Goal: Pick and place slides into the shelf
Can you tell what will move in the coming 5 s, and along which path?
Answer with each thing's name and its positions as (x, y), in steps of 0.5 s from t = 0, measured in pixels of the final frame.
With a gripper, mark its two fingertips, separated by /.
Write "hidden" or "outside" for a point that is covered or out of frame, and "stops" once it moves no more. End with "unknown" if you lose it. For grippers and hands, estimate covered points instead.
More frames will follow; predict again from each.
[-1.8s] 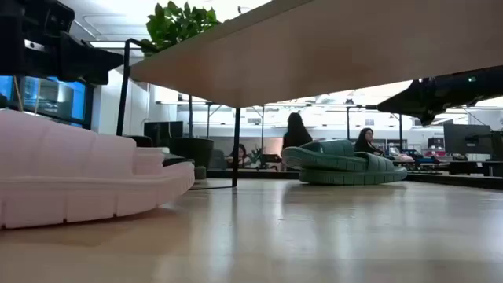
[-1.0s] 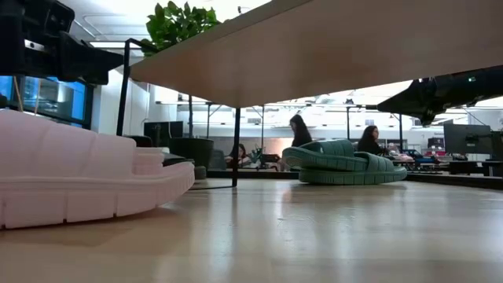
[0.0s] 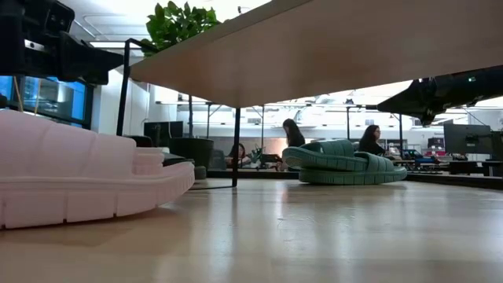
left gripper: (124, 58)/(122, 62) (124, 58)/(122, 62) (124, 58)/(122, 62) (124, 55)/(122, 60) (126, 45)/(124, 50) (127, 49)/(126, 54) (128, 50)/(127, 55) (130, 52)/(128, 57) (130, 53)/(129, 57) (130, 58)/(129, 62) (130, 59)/(129, 64)
right gripper: (376, 106)/(377, 108) (376, 106)/(377, 108) (376, 106)/(377, 108) (377, 106)/(377, 108) (379, 105)/(376, 108) (378, 66)/(372, 80) (371, 36)/(365, 57) (360, 37)/(357, 58) (351, 48)/(353, 67) (345, 70)/(351, 87) (345, 98)/(351, 112)

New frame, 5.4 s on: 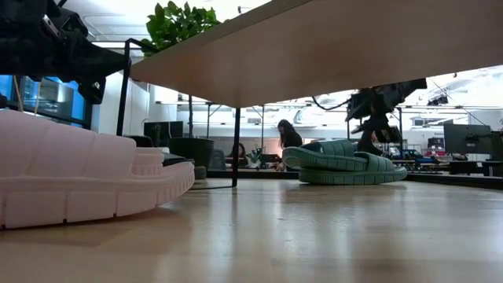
nested pair of green slides: (343, 164) (343, 164) (343, 164) (343, 164) (343, 164) (343, 165) (343, 165) (343, 165) (344, 162) (346, 155) (347, 152)
right gripper: (345, 120)/(351, 133) (340, 126)/(349, 136) (334, 131)/(347, 139) (331, 136)/(345, 144) (326, 139)/(341, 147) (324, 141)/(336, 147) (325, 144)/(331, 147) (325, 145)/(330, 147) (326, 140)/(330, 143) (327, 130)/(331, 132) (328, 125)/(332, 128)

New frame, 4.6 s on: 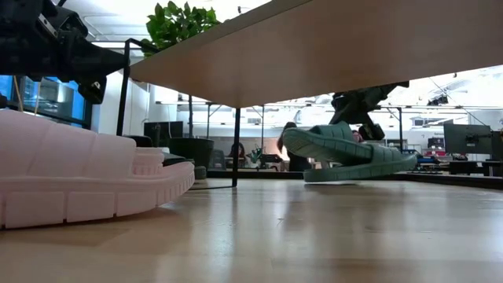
nested pair of green slides: (347, 153) (347, 152) (343, 119) (347, 110) (351, 101) hidden hidden hidden hidden hidden hidden
right gripper: (327, 127)/(332, 130) (328, 125)/(332, 127) (325, 94)/(329, 96) (326, 84)/(331, 86) (328, 75)/(333, 77) outside outside outside outside outside outside

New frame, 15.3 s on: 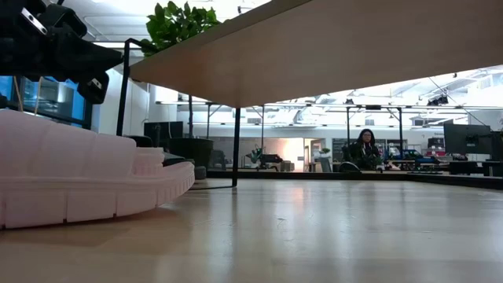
left gripper: (122, 55)/(123, 61) (122, 55)/(123, 61) (122, 55)/(123, 61) (122, 55)/(123, 61) (122, 55)/(123, 61) (122, 55)/(123, 61) (117, 47)/(117, 53) (108, 35)/(107, 39) (107, 37)/(106, 41) (112, 51)/(110, 53) (115, 75)/(113, 77)

